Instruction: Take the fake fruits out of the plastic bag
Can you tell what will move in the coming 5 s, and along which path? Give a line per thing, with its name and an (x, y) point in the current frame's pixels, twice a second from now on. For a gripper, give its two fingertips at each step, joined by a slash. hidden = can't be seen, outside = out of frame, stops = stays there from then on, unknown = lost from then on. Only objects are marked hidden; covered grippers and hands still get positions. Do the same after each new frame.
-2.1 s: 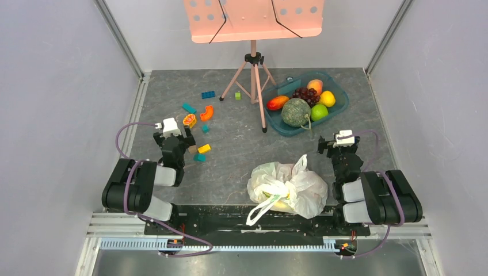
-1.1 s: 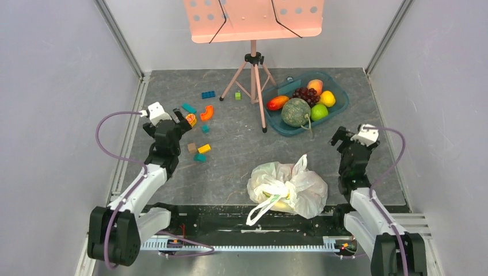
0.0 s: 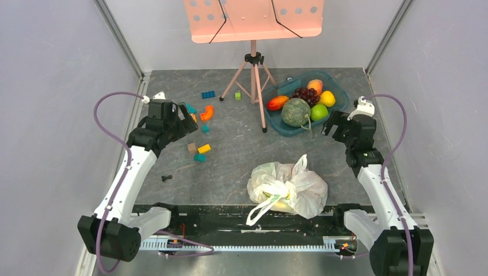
white plastic bag with lemon print: (287, 189) (287, 189) (288, 189) (289, 189) (289, 188) (288, 187) (281, 184) (264, 179) (248, 174) (244, 174) (243, 175)
robot's left gripper: (176, 135)/(196, 125) (223, 151)/(241, 147) (256, 180)/(274, 173) (267, 188)/(286, 179) (266, 190)/(285, 180) (270, 183)/(275, 179) (254, 164)/(254, 164) (230, 151)/(230, 151) (229, 153)/(229, 153) stops
robot's right gripper: (325, 123)/(347, 129) (328, 131)/(351, 135) (328, 135)/(351, 140) (329, 137)/(352, 142) (329, 137)/(352, 142) (330, 138)/(354, 144) (317, 139)/(337, 137) (278, 155)/(294, 145) (246, 173)/(262, 162) (240, 178)/(255, 172) (237, 174)/(249, 170)

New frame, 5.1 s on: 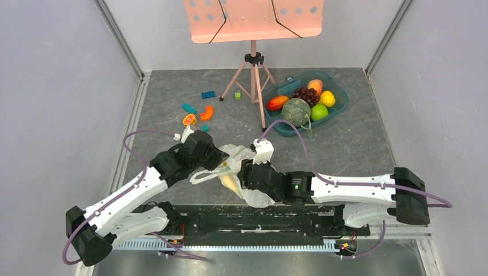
robot's left gripper: (228, 155)/(228, 155) (219, 151)/(219, 151) (206, 155)/(206, 155) (206, 155)/(206, 155) (205, 148)/(205, 148) (207, 148)/(207, 148) (208, 148)/(208, 148) (208, 147)/(208, 147) (196, 142)/(213, 136) (191, 137)/(209, 142) (202, 133)/(217, 153)
robot's right gripper: (238, 174)/(248, 171) (259, 165)/(259, 165) (286, 162)/(286, 162) (277, 161)/(296, 152) (264, 177)/(268, 155) (252, 172)/(250, 151) (246, 167)/(242, 150) (244, 162)/(243, 160) (247, 152)/(247, 152) stops

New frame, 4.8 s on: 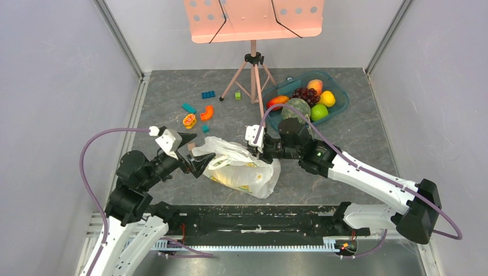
white plastic bag with lemon print: (239, 167) (239, 167) (240, 167) (242, 168) (243, 167) (245, 152) (246, 138) (247, 141) (246, 144) stops
yellow fake bananas: hidden hidden hidden hidden hidden hidden hidden (232, 144) (234, 145) (231, 148) (227, 153)
robot's left gripper: (198, 134)/(215, 151) (213, 137)/(223, 162) (231, 146)/(236, 173) (236, 142)/(242, 161) (236, 141)/(237, 143) (217, 117)/(217, 117) (201, 90)/(201, 90) (217, 115)/(217, 115) (214, 116)/(214, 116) (210, 122)/(210, 122) (207, 131)/(207, 131)
robot's right gripper: (244, 152)/(244, 152) (244, 154)/(244, 154) (244, 155)/(244, 155) (244, 156)/(244, 156) (248, 156)/(248, 156) (257, 141)/(257, 141) (269, 100)/(270, 100) (264, 126)/(283, 117) (244, 129)/(250, 123) (229, 142)/(232, 140) (230, 138)/(233, 136)

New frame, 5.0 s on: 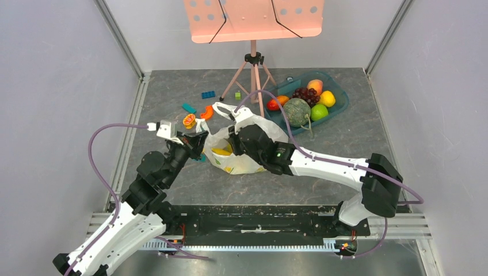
white plastic bag with lemon print: (244, 146) (245, 152) (245, 154) stops
yellow fake bananas: (226, 152) (232, 153) (236, 159) (238, 165) (239, 169) stops
robot's left gripper: (208, 130)/(208, 130) (197, 141)/(197, 141) (199, 150)/(199, 150) (204, 155)/(204, 155) (204, 157)/(204, 157) (205, 158)/(205, 158) (205, 158)/(205, 158) (205, 157)/(205, 157) (206, 158)/(206, 158) (208, 158)/(208, 158) (212, 159)/(212, 159)
robot's right gripper: (229, 139)/(232, 137) (248, 149)/(253, 148) (257, 169)/(266, 166) (247, 184)/(257, 174) (237, 170)/(246, 161) (231, 173)/(239, 158) (230, 160)/(231, 158) (255, 153)/(255, 153) (283, 162)/(283, 162) (278, 156)/(290, 157) (271, 151)/(289, 144)

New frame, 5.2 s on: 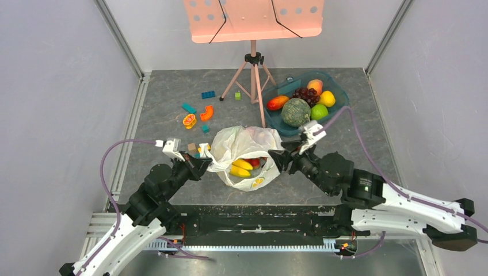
cluster of small red fake fruits: (255, 162) hidden hidden hidden hidden (251, 159) (251, 159) (252, 158) (253, 155) stops
robot's left gripper: (211, 158)/(211, 158) (209, 156)/(209, 156) (208, 155)/(208, 155) (186, 150)/(199, 148) (212, 134)/(212, 134) (247, 157)/(247, 157) (245, 158)/(245, 158) (243, 164)/(243, 164) (238, 169)/(238, 169) stops
robot's right gripper: (267, 151)/(278, 144) (237, 158)/(240, 154) (241, 168)/(242, 167) (246, 161)/(248, 160) (244, 156)/(245, 155) (246, 152)/(246, 151) (250, 153)/(251, 153) (255, 146)/(256, 145) (255, 127)/(259, 126) (252, 128)/(267, 121) (254, 137)/(271, 127)

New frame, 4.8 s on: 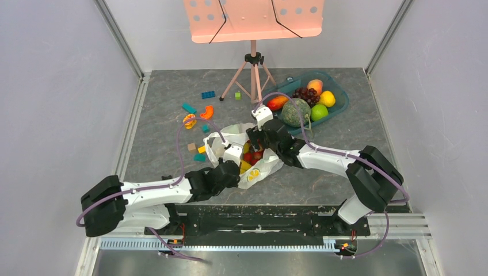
robot's left gripper: (238, 171)/(238, 171) (240, 172)/(240, 172) (241, 171)/(241, 171) (241, 171)/(241, 171) (240, 171)/(240, 171) (235, 166)/(235, 166) (232, 165)/(232, 165) stops
robot's right gripper: (253, 138)/(269, 129) (256, 138)/(273, 129) (258, 133)/(270, 127) (265, 130)/(270, 128) (256, 132)/(266, 126) (249, 144)/(264, 134) (245, 138)/(263, 129) (243, 132)/(260, 125) (248, 130)/(256, 126) (254, 129)/(261, 126) (243, 129)/(261, 122)

